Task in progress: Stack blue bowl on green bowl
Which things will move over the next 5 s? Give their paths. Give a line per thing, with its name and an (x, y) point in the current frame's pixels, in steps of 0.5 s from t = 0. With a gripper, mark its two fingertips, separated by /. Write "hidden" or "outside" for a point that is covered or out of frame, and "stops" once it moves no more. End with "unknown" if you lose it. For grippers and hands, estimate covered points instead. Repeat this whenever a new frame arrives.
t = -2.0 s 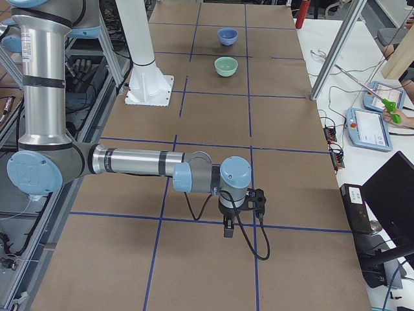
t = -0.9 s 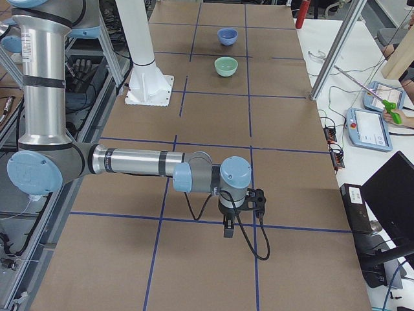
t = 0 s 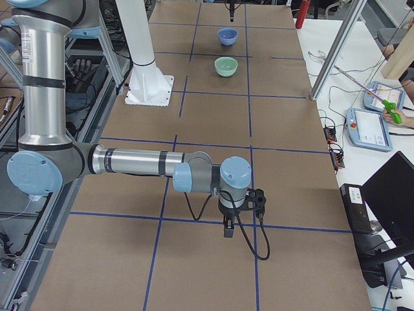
blue bowl: (227, 36) (227, 36) (227, 36) (228, 29) (228, 19) (235, 7) (238, 6) (234, 23) (231, 40) (229, 49) (228, 56)
right gripper: (232, 22)/(232, 19) (230, 27)/(230, 25) (228, 32)/(228, 30) (228, 26)/(228, 24) (230, 15)/(230, 13) outside outside outside (230, 36)/(230, 34) (227, 44)/(227, 43) (227, 50)/(227, 48)

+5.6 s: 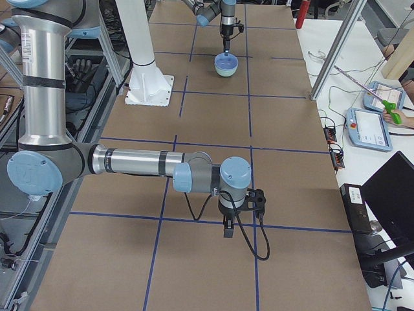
right gripper: (226, 56)/(226, 54) (234, 42)/(234, 39) (241, 27)/(241, 25) (244, 12)/(244, 10) outside outside outside outside outside outside outside

